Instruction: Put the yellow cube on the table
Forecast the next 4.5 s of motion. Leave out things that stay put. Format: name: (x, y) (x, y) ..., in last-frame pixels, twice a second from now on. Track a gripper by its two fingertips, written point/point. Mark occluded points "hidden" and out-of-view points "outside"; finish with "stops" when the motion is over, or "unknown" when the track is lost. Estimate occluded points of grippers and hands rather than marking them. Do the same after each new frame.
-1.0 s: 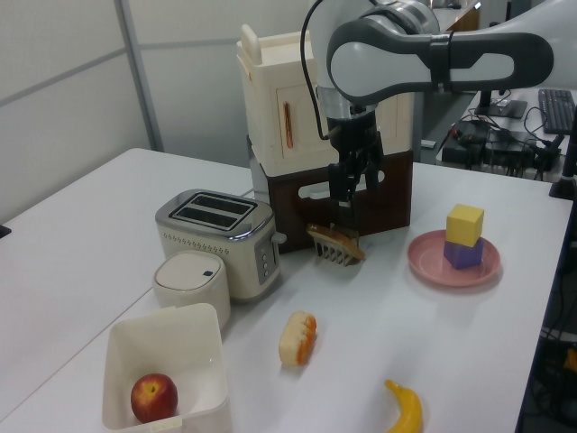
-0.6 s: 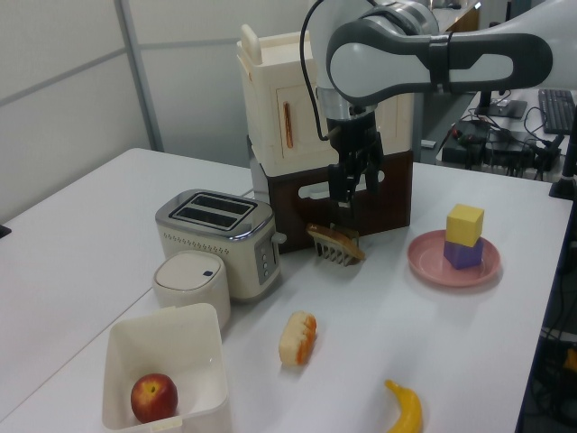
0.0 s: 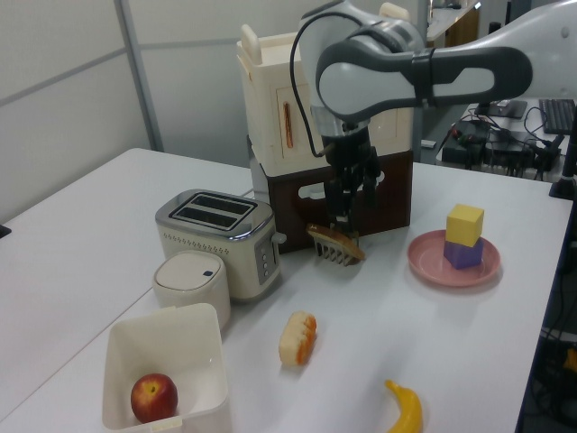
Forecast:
yellow cube: (464, 225) (464, 225) (464, 225) (464, 225) (464, 225) (464, 225) (467, 220) (442, 227) (370, 300) (378, 364)
gripper: (371, 205)/(350, 230) (377, 235)/(359, 261) (369, 244)/(352, 271) (400, 207)/(384, 233) (453, 192)/(442, 214) (467, 203)/(457, 225) (470, 221)/(464, 238) (442, 221)/(437, 236) (373, 293)/(365, 315) (356, 325)/(341, 365)

